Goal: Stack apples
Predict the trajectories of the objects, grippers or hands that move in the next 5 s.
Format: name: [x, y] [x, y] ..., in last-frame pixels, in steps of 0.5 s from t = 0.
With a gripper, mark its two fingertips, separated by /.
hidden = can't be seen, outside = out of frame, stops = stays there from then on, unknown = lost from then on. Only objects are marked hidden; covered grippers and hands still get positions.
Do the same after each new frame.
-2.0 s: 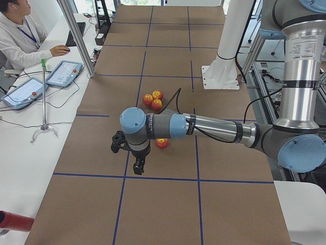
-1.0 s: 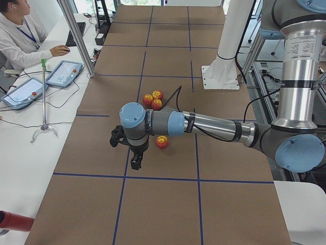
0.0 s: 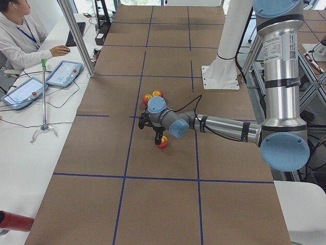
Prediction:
red and yellow apple: [162, 142] [162, 142] [162, 142] [162, 142] [162, 142] [160, 134] [157, 120] [156, 110] [155, 100] [154, 93] [155, 94]
black robot gripper: [157, 144]/[159, 140] [159, 147]/[161, 140] [161, 150]/[162, 140] [160, 149]/[162, 140] [159, 149]/[162, 140] [157, 141]/[160, 132] [154, 126]/[157, 118] [154, 116]/[156, 108] [153, 105]/[155, 98] [153, 99]/[154, 92] [154, 100]/[155, 93]

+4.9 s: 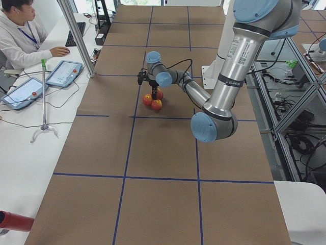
black robot gripper: [154, 100]/[155, 93] [154, 100]/[155, 93] [154, 100]/[155, 93] [154, 100]/[155, 92] [153, 100]/[155, 91] [152, 99]/[154, 91] [150, 108]/[152, 103] [147, 122]/[149, 120] [150, 142]/[152, 139] [153, 161]/[155, 158] [155, 174]/[157, 171]

